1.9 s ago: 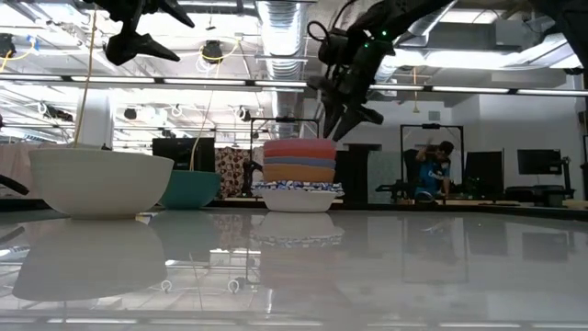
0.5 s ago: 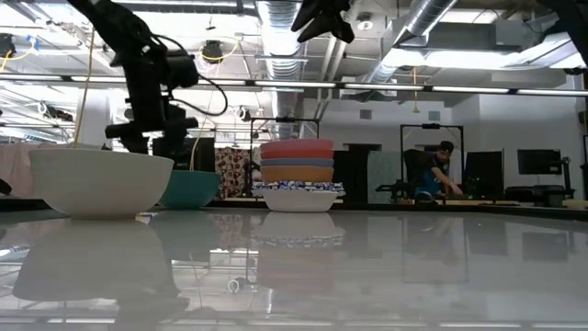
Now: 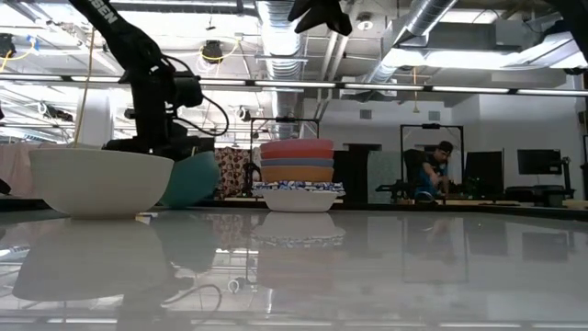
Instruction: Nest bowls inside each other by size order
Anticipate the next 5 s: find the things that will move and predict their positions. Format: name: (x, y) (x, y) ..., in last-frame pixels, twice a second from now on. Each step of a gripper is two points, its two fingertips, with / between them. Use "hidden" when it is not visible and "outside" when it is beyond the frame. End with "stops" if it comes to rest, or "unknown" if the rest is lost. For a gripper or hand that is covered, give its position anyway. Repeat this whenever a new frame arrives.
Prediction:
teal bowl: (188, 180) (193, 185) (198, 189) (198, 189) (198, 189) (210, 108) (207, 68) (203, 28) (214, 20) (225, 14) (231, 12)
robot's left gripper: (154, 185)/(166, 184) (172, 170)/(173, 169) (168, 140)/(179, 138) (162, 177)/(180, 176) (171, 187)/(172, 187) (188, 110)/(188, 110) (165, 27)/(165, 27) (180, 26)/(180, 26) (192, 17)/(192, 17) (203, 11)/(203, 11) (210, 10)/(210, 10)
robot's right gripper: (291, 22)/(297, 33) (289, 17)/(295, 29) (290, 18)/(296, 29) (289, 13)/(294, 26) (287, 9)/(292, 21) (288, 25)/(296, 32) outside outside outside outside/(270, 4) (253, 18)/(270, 24)

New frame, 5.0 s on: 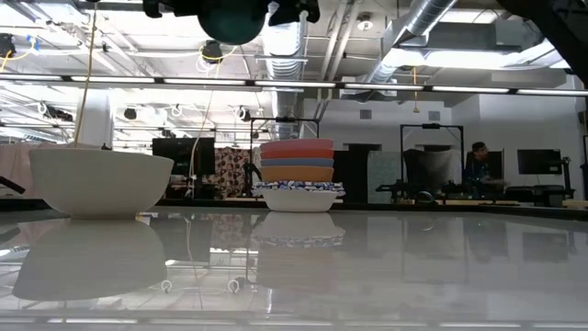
teal bowl: (231, 12) (244, 18) (245, 35) (278, 56) (301, 73) (300, 86) (300, 105) (300, 126) (297, 138) (299, 141) (299, 142)
robot's left gripper: (210, 10)/(210, 10) (218, 19)/(221, 19) (212, 32)/(225, 31) (201, 34)/(214, 34) (191, 52)/(204, 49) (186, 63)/(199, 60) (182, 68)/(195, 66) stops
robot's right gripper: (253, 18)/(270, 24) (268, 31)/(269, 31) (277, 52)/(277, 52) (289, 74)/(289, 75) (320, 91)/(320, 92) (320, 110)/(321, 111) (322, 124)/(322, 124) (322, 143)/(323, 144) (319, 142)/(326, 145) (317, 138)/(331, 146) (315, 124)/(329, 133)

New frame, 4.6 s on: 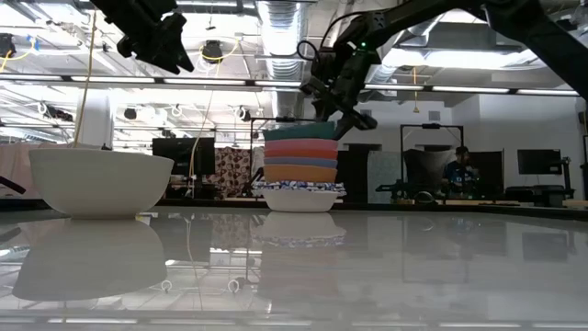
off-white bowl: (101, 183) (101, 183) (101, 183) (101, 183) (101, 183) (101, 183) (101, 183) (144, 163) (197, 137) (242, 43) (262, 14)
robot's left gripper: (181, 71)/(193, 69) (180, 71)/(192, 70) (177, 75)/(189, 74) (173, 89)/(172, 78) (132, 131)/(135, 121) (119, 149)/(126, 146) (113, 154)/(118, 149) (90, 187)/(93, 187) (178, 138)/(178, 138) (220, 17)/(220, 17) (237, 8)/(237, 8)
robot's right gripper: (317, 137)/(332, 145) (316, 122)/(330, 131) (319, 114)/(332, 123) (289, 84)/(300, 96) (278, 55)/(289, 71) (278, 52)/(289, 68) (278, 51)/(289, 68) (276, 48)/(287, 65) (292, 30)/(304, 45) outside outside

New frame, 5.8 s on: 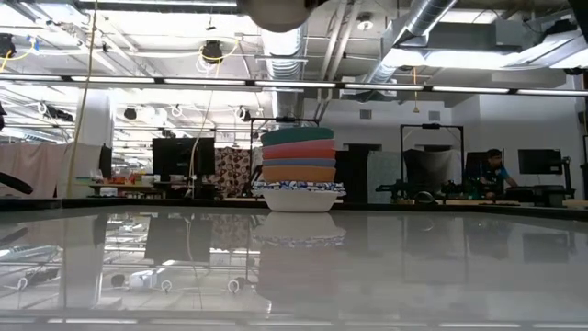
off-white bowl: (278, 4) (278, 28) (277, 52) (277, 76) (288, 87) (300, 97) (302, 116) (300, 120) (299, 136) stops
robot's left gripper: outside (255, 12)/(267, 12) (239, 23)/(253, 22) (226, 58)/(239, 55) (225, 61)/(237, 48) (220, 66)/(232, 54) (212, 72)/(225, 62) (211, 73)/(223, 64) (211, 73)/(223, 64) (206, 77)/(219, 68) (223, 62)/(233, 47)
robot's right gripper: (301, 3)/(304, 4) (309, 26)/(309, 26) (307, 47)/(307, 47) (301, 90)/(301, 90) (313, 93)/(313, 93) (323, 106)/(323, 106) (324, 130)/(325, 130) (324, 130)/(327, 132) (323, 128)/(334, 135) (322, 126)/(335, 134) (306, 55)/(312, 63)

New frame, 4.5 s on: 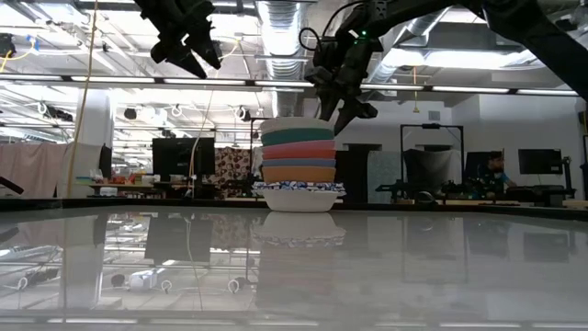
robot's left gripper: (206, 77)/(219, 68) (223, 62)/(233, 47) (229, 61)/(239, 45) (233, 68)/(244, 52) (231, 69)/(244, 54) (237, 62)/(248, 47) (268, 99)/(280, 90) (260, 115)/(275, 108) (253, 24)/(262, 7) outside outside
robot's right gripper: (322, 126)/(335, 134) (306, 55)/(312, 63) (304, 63)/(308, 72) (307, 114)/(315, 118) (316, 129)/(324, 133) (320, 76)/(328, 83) (345, 51)/(352, 59) (346, 51)/(353, 59) (358, 1)/(363, 13) outside outside

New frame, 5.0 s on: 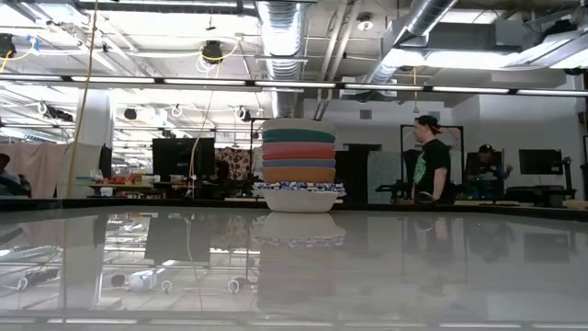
robot's left gripper: outside outside (155, 63)/(152, 36) (162, 104)/(158, 78) (161, 98)/(157, 75) (161, 100)/(157, 78) (159, 110)/(158, 86) stops
robot's right gripper: outside outside (477, 5)/(464, 24) (469, 32)/(457, 48) (463, 53)/(453, 68) (462, 80)/(453, 92) (462, 90)/(453, 100) stops

